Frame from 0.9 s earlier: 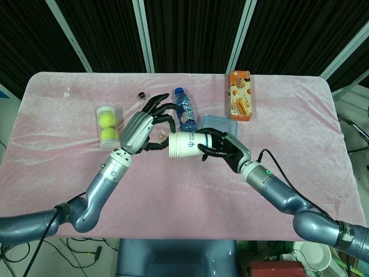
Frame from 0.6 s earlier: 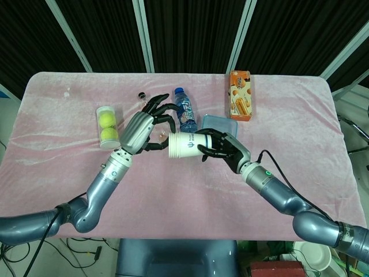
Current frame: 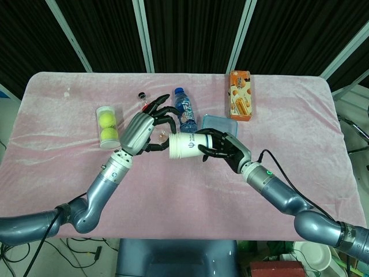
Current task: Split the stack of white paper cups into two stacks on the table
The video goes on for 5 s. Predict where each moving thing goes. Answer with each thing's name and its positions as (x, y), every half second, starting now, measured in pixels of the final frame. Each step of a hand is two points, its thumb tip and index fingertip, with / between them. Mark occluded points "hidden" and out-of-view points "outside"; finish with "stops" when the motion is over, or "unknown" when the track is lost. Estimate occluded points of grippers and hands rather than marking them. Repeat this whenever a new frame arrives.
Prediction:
white paper cup stack: (187, 145) (189, 145) (183, 143) (174, 142) (157, 143) (126, 144) (102, 163) (95, 173) (97, 174) (97, 177) (95, 181)
white paper cup stack: (192, 145) (194, 144) (202, 141) (216, 136) (230, 135) (247, 141) (247, 149) (242, 162) (239, 168) stops
left robot hand: (170, 139)/(175, 133) (171, 140)/(175, 134) (166, 137)/(170, 131) (157, 136)/(160, 130) (142, 136)/(145, 132) (116, 137)/(119, 132) (96, 155)/(98, 151) (90, 164)/(91, 161) (93, 165)/(93, 162) (93, 163)/(96, 160) (94, 160)/(98, 153)
right robot hand: (198, 146)/(195, 133) (201, 145)/(198, 132) (209, 142)/(206, 129) (223, 138)/(220, 124) (236, 137)/(235, 122) (250, 145)/(248, 128) (249, 156)/(246, 138) (243, 170)/(238, 152) (240, 176)/(234, 159) stops

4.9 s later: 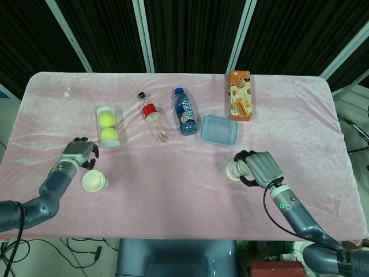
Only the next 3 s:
white paper cup stack: (239, 170) (244, 165) (244, 172) (244, 177) stops
left robot hand: (94, 160)/(97, 158) (96, 161)/(100, 134) (92, 157)/(96, 125) (89, 153)/(92, 118) (79, 156)/(82, 118) (56, 174)/(53, 135) (40, 196)/(35, 157)
right robot hand: (240, 177)/(235, 160) (245, 174)/(239, 158) (245, 182)/(238, 165) (248, 187)/(239, 165) (279, 179)/(274, 143) (325, 182)/(332, 143) (340, 200)/(348, 163)

